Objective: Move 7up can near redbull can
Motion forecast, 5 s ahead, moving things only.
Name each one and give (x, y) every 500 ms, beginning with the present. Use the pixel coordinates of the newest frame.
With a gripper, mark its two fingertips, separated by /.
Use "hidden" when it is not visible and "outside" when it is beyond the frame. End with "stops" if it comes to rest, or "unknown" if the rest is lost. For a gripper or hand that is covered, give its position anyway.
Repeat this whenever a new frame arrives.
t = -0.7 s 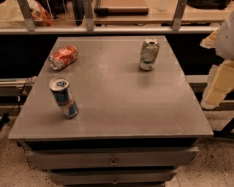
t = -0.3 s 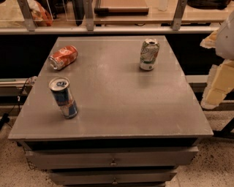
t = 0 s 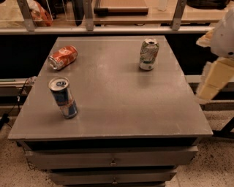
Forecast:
white and green 7up can: (149, 54) (149, 54) (149, 54) (149, 54) (149, 54) (149, 54) (147, 54) (145, 55) (143, 55) (128, 70) (110, 82)
robot gripper: (200, 100)/(198, 43) (166, 76)/(176, 36) (153, 66)/(166, 35) (149, 61)/(161, 37) (145, 57)/(155, 39) (139, 59)/(149, 42) (137, 57)/(145, 44) (137, 55)/(142, 45) (136, 55)/(141, 45) (122, 71)/(127, 58) (103, 85)/(109, 68)

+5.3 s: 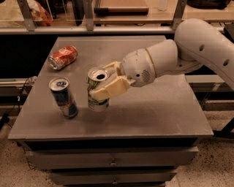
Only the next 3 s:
white and green 7up can: (98, 89) (89, 94) (85, 96) (83, 97) (84, 99) stops
robot gripper: (91, 95)/(96, 74) (82, 100)/(87, 79) (77, 102)/(83, 81) (75, 104)/(81, 82) (73, 107)/(80, 83) (93, 107)/(97, 68) (123, 90)/(126, 50)

